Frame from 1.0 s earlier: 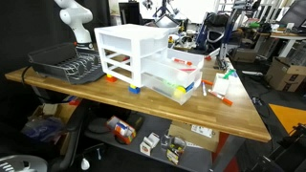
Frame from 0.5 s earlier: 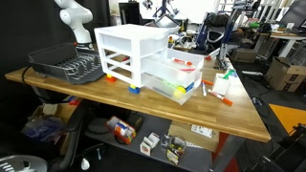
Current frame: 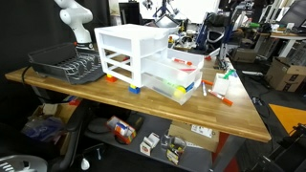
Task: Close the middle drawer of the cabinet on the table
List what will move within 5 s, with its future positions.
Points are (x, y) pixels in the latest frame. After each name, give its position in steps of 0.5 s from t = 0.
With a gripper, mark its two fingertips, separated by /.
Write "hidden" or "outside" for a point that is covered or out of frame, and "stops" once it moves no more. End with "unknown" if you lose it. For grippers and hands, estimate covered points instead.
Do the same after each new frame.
translucent plastic drawer with red markers: (172, 66) (172, 66) (172, 66) (172, 66) (172, 66) (171, 66) (171, 66) (170, 66) (164, 64) (158, 62) (150, 61)
gripper: (253, 21)/(228, 25) (254, 46)/(225, 44) (254, 45)/(225, 43) (243, 61)/(217, 52) (239, 74)/(222, 66) (222, 73)/(218, 70) (207, 70)/(207, 70) (203, 68)/(203, 68) (194, 65)/(194, 65) (188, 65)/(188, 65) (179, 65)/(179, 65)

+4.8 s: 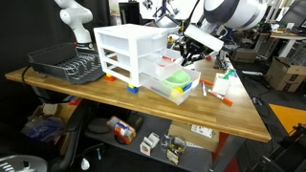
translucent plastic drawer with red markers: (153, 62) (146, 60) (142, 58) (138, 57) (136, 56) stops
gripper: (183, 65)/(183, 65) (176, 64)/(176, 64) (170, 66)/(170, 66) (164, 64)/(164, 64) (160, 62)/(160, 62) (156, 59)/(156, 59) (158, 52)/(158, 52) (173, 47)/(173, 47) (197, 60)/(197, 60) (221, 56)/(220, 56) (222, 57)/(222, 57)

